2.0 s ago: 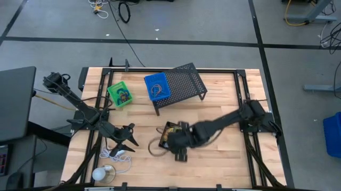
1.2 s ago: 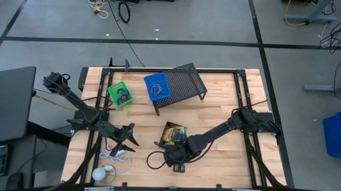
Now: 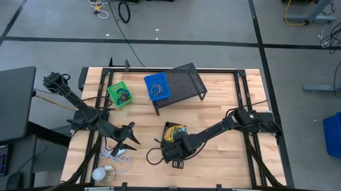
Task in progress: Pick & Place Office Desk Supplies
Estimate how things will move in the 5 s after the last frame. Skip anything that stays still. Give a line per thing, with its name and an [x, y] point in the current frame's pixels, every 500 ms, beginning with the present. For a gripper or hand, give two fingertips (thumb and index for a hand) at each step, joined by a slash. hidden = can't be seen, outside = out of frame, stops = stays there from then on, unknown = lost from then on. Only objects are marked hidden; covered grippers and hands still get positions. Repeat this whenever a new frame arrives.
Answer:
black basket with batteries: [174, 136] [172, 135] [173, 135] [176, 130] [179, 124] [182, 118] [181, 110] [181, 100] [180, 89] [176, 80] [173, 78]
blue plastic basket: [157, 86] [157, 86] [157, 86] [157, 86] [157, 86] [157, 86] [156, 85] [153, 79] stops
robot's right gripper: [176, 155]/[177, 147] [173, 152]/[174, 145] [176, 150]/[177, 149] [183, 149]/[183, 149] [185, 140]/[185, 139] [185, 133]/[185, 133] [184, 125]/[184, 124] [183, 117]/[183, 116] [183, 103]/[183, 103] [182, 92]/[182, 91] [181, 88]/[181, 88]

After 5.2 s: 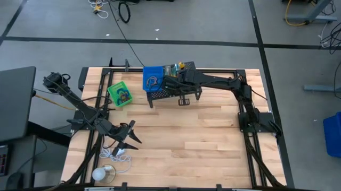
robot's left gripper: [142, 143]/[138, 149] [142, 143]/[138, 149] [142, 143]/[138, 149] [142, 141]/[139, 148] [146, 125]/[145, 133] [143, 112]/[144, 121] [129, 104]/[133, 111] [121, 101]/[126, 107] [123, 101]/[127, 107] [125, 104]/[126, 105] [127, 109]/[127, 109]
robot's right gripper: [180, 89]/[180, 89] [179, 90]/[179, 90] [179, 91]/[179, 88] [179, 92]/[179, 84] [173, 101]/[173, 93] [175, 135]/[174, 126] [174, 148]/[172, 139] [163, 156]/[161, 148] [164, 157]/[162, 149] stops

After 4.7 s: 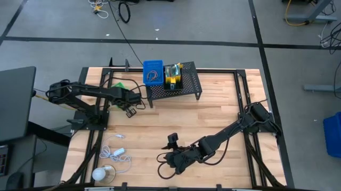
green plastic basket: [120, 96] [127, 104] [144, 119] [155, 130] [161, 130] [164, 131] [164, 131] [164, 130] [164, 129] [169, 130] [177, 130]
robot's left gripper: [126, 105]/[126, 105] [131, 114]/[131, 114] [145, 131]/[145, 132] [155, 142]/[155, 142] [161, 141]/[161, 144] [159, 138]/[157, 147] [145, 134]/[144, 144] [141, 131]/[140, 141] stops
robot's right gripper: [164, 158]/[162, 149] [165, 159]/[163, 150] [171, 162]/[170, 153] [175, 162]/[174, 153] [176, 161]/[176, 152] [170, 156]/[170, 147] [165, 150]/[165, 142] [164, 147]/[163, 140] [164, 143]/[164, 138] [169, 145]/[169, 144] [178, 145]/[178, 145]

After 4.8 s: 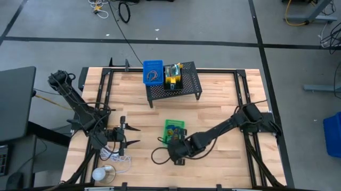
green plastic basket: [174, 133] [182, 126] [178, 125] [166, 127] [155, 131] [155, 130] [170, 122] [185, 115] [192, 106] [195, 96] [198, 86]
robot's right gripper: [173, 146]/[173, 146] [182, 142]/[182, 142] [186, 131]/[186, 131] [169, 138]/[169, 138] [151, 153]/[151, 153] [159, 141]/[159, 141] [179, 130]/[179, 130] [186, 127]/[186, 127] [193, 122]/[193, 122] [197, 111]/[197, 111] [198, 100]/[198, 100]

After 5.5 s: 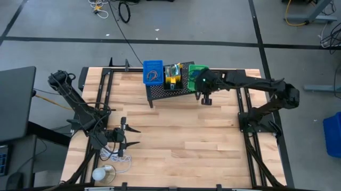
robot's left gripper: [140, 132]/[140, 142] [140, 132]/[140, 141] [140, 131]/[140, 141] [140, 131]/[140, 141] [140, 131]/[140, 141] [138, 127]/[137, 137] [130, 116]/[129, 126] [113, 126]/[107, 136] [111, 128]/[106, 138] [120, 130]/[115, 139] [130, 115]/[129, 124]
robot's right gripper: [198, 91]/[198, 91] [197, 89]/[197, 89] [194, 89]/[194, 89] [194, 90]/[194, 87] [192, 90]/[192, 82] [187, 84]/[188, 75] [179, 94]/[180, 84] [212, 114]/[209, 101] [226, 146]/[219, 136] [221, 150]/[215, 141] [208, 132]/[205, 122]

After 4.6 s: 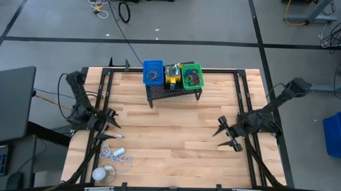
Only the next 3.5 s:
human hand: outside outside outside outside outside outside [0, 190]/[4, 183] [0, 188]/[7, 176]
robot's left gripper: [121, 129]/[117, 138] [130, 113]/[129, 122] [127, 107]/[127, 116] [126, 104]/[126, 113] [125, 99]/[127, 108] stops
robot's right gripper: [218, 147]/[213, 137] [209, 130]/[206, 120] [217, 129]/[214, 119] stops

